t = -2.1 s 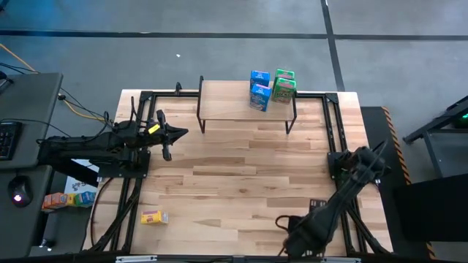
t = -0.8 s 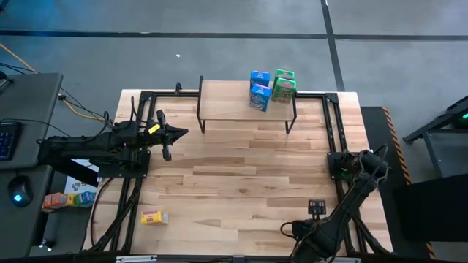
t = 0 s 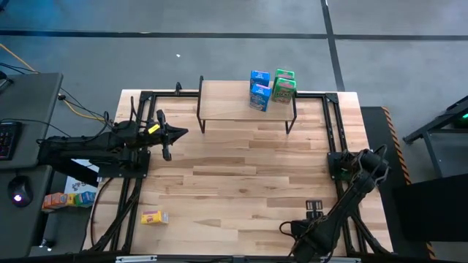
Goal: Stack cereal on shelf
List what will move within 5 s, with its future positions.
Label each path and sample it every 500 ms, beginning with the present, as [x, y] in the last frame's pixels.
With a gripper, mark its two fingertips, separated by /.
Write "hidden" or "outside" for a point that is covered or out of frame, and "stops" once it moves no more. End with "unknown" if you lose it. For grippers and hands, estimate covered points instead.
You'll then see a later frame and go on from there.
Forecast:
yellow cereal box: hidden hidden [225, 122] [242, 111] [249, 106] [248, 106] [244, 107] [244, 107] [249, 107] [254, 114] [253, 113]
robot's left gripper: [188, 130]/[188, 130] [186, 127]/[186, 127] [177, 135]/[177, 135] [177, 133]/[177, 133] [178, 127]/[178, 127] [180, 129]/[180, 129] stops
robot's right gripper: [316, 228]/[315, 219] [266, 207]/[266, 202] [231, 128]/[233, 123] [247, 108]/[250, 105] [247, 106]/[250, 103] [249, 108]/[252, 105] [241, 109]/[245, 104] [239, 108]/[245, 101] [228, 103]/[234, 95] [230, 115]/[234, 106] [251, 126]/[255, 115]

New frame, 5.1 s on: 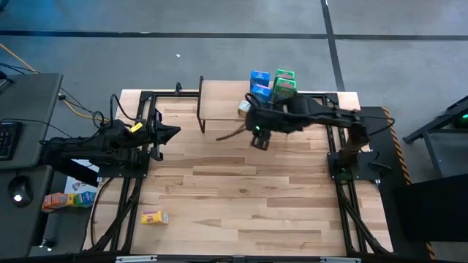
robot's right gripper: [255, 126]/[259, 116] [270, 135]/[275, 125] [265, 127]/[270, 118] [265, 123]/[270, 115] [261, 123]/[265, 115] [261, 122]/[263, 118] [262, 107]/[264, 105] [255, 112]/[256, 109] [258, 116]/[259, 115] stops

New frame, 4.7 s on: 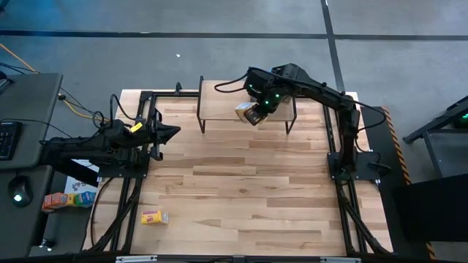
yellow cereal box: [249, 112] [247, 110] [245, 105] [240, 100] [235, 95] stops
robot's right gripper: [258, 116]/[260, 114] [257, 114]/[259, 113] [254, 111]/[258, 106] [237, 103]/[243, 95] [231, 93]/[237, 85] [243, 103]/[244, 101] [238, 111]/[238, 111] [238, 119]/[238, 119] [249, 127]/[249, 127] [237, 118]/[237, 118] [237, 112]/[237, 112]

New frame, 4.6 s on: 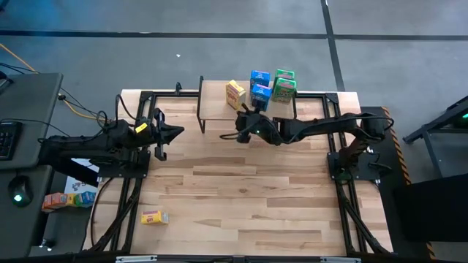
robot's right gripper: [238, 113]/[238, 113] [237, 113]/[237, 113] [236, 115]/[236, 115] [235, 116]/[235, 116] [235, 115]/[235, 115] [233, 112]/[233, 112] [238, 103]/[238, 103] [240, 102]/[240, 102] [237, 106]/[237, 106] [239, 103]/[239, 103] [240, 100]/[240, 100]

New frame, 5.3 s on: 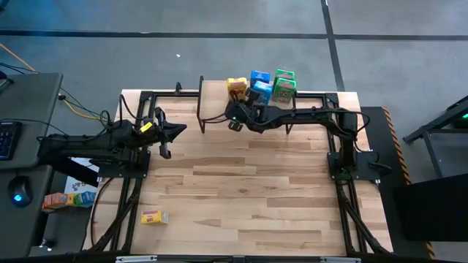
robot's left gripper: [187, 126]/[187, 126] [187, 126]/[187, 126] [187, 128]/[187, 128] [187, 126]/[187, 126] [191, 126]/[192, 130] [192, 127]/[192, 140] [193, 161]/[192, 174] [178, 198]/[176, 213] [163, 201]/[163, 216] [159, 211]/[159, 227] [157, 210]/[158, 226]
robot's right gripper: [238, 102]/[238, 102] [235, 100]/[235, 100] [242, 130]/[242, 130] [257, 153]/[257, 153] [261, 145]/[261, 145] [261, 140]/[261, 140] [260, 141]/[260, 141] stops

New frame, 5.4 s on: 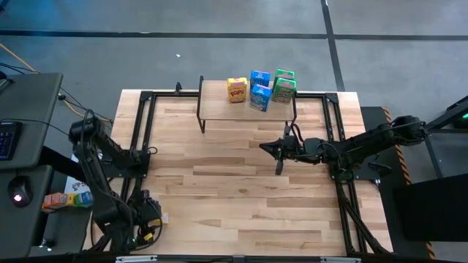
yellow cereal box: [154, 218] [154, 218] [163, 202] [206, 142] [228, 114] [234, 106] [238, 101] stops
robot's left gripper: [158, 210]/[159, 226] [155, 213]/[156, 225] [170, 202]/[170, 208] [208, 130]/[209, 137] [230, 102]/[231, 108] [232, 101]/[233, 107] [236, 98]/[236, 104] [236, 95]/[237, 107] [233, 73]/[235, 87] [221, 93]/[225, 105] [205, 147]/[205, 153]

